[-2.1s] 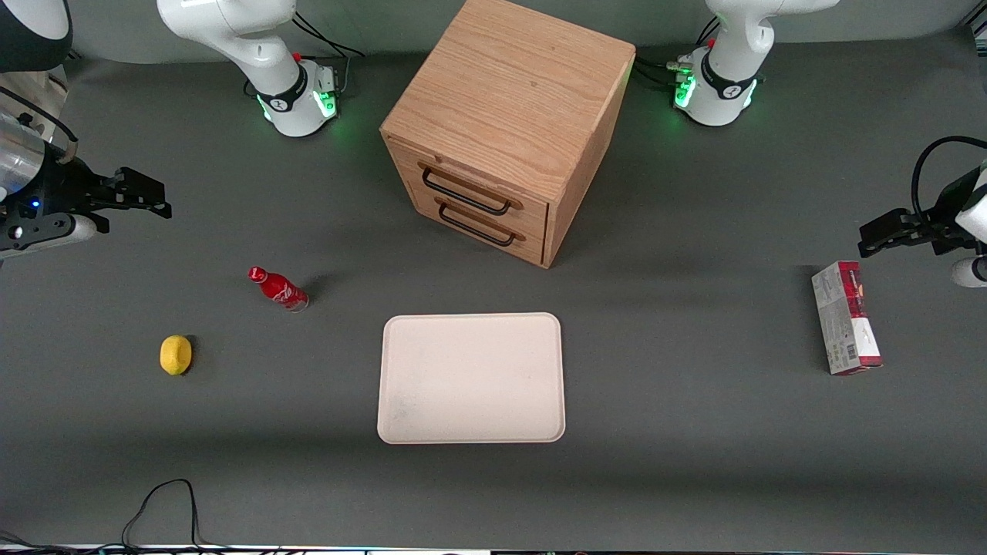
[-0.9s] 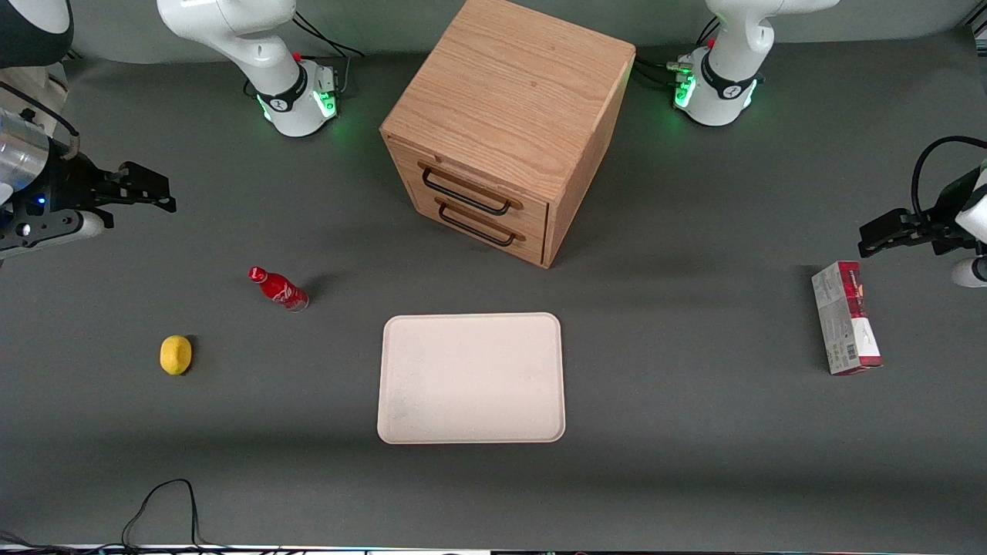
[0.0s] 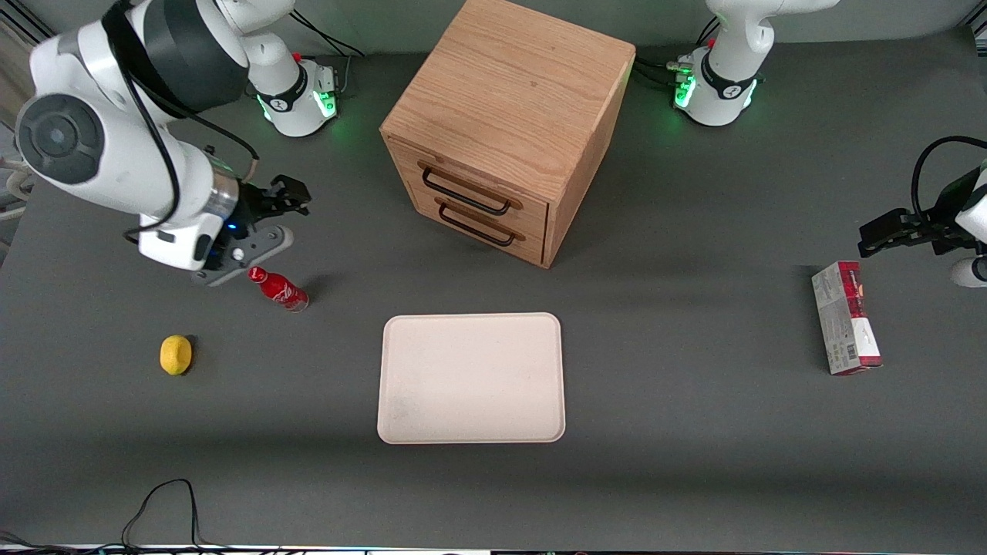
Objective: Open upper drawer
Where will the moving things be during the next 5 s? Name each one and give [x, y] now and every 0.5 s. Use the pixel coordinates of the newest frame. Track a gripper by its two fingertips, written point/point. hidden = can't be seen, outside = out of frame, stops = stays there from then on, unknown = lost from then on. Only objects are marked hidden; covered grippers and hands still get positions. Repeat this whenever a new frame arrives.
gripper: [251, 236]/[301, 209] [335, 222]/[376, 184] [383, 248]/[417, 207] [420, 244]/[450, 201] [427, 243]/[455, 200] [434, 240]/[460, 198] [439, 241]/[465, 200] [444, 239]/[469, 198] [446, 239]/[470, 198] [439, 238]/[464, 197] [436, 232]/[461, 190]

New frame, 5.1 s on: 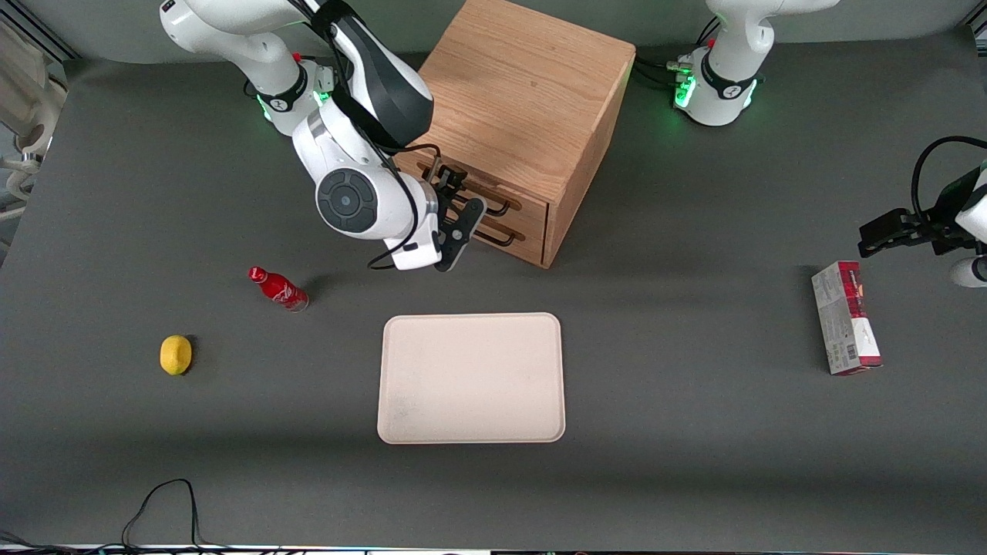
wooden upper drawer with black handle: [501, 129] [501, 129] [501, 129] [499, 133] [497, 137] [494, 144] [490, 152] [485, 160] [480, 169] [477, 174] [473, 181]
gripper: [437, 230]/[460, 189] [438, 232]/[461, 190] [440, 238]/[464, 197] [442, 243]/[465, 203] [442, 245]/[463, 204] [432, 254]/[455, 213] [428, 264]/[451, 223] [422, 273]/[446, 232] [413, 283]/[437, 242] [413, 289]/[438, 248] [405, 300]/[431, 259]

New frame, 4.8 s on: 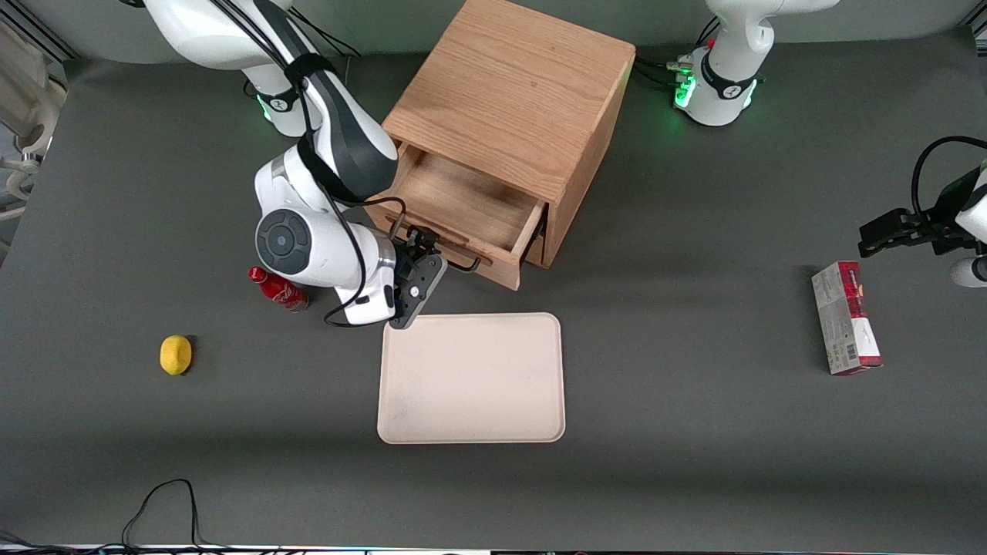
wooden upper drawer with black handle: [475, 177] [470, 187] [469, 190] [463, 200] [457, 209] [452, 219] [450, 223] [445, 231] [442, 237] stops
gripper: [410, 294]/[436, 253] [403, 305]/[430, 264] [403, 309]/[429, 267] [393, 320]/[420, 279] [388, 329]/[416, 288] [380, 339]/[409, 299] [377, 344]/[405, 304] [369, 352]/[399, 312] [362, 360]/[392, 319] [349, 372]/[381, 331] [331, 383]/[365, 341]

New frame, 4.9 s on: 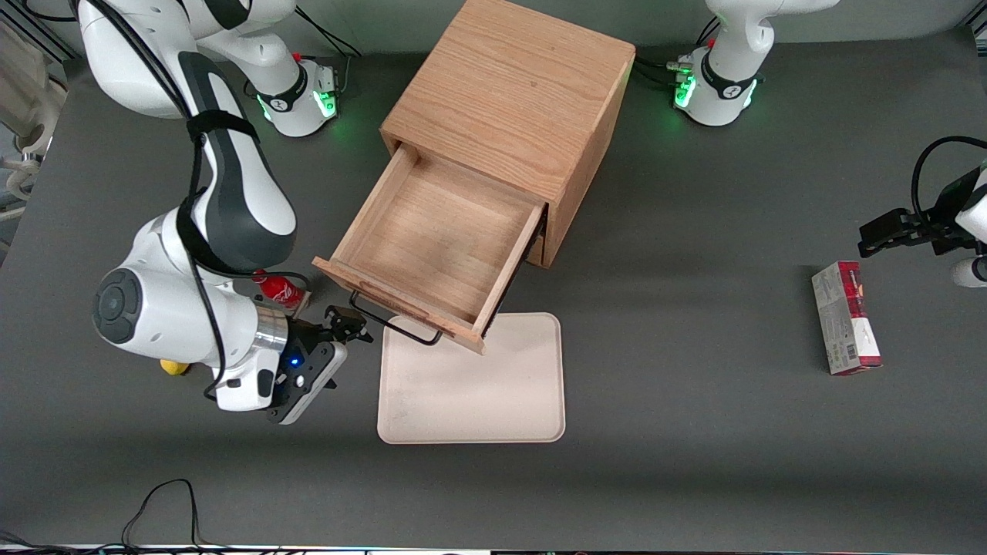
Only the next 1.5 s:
gripper: [335, 382]/[369, 340] [274, 370]/[312, 329] [178, 316]/[227, 294] [137, 266]/[191, 252]

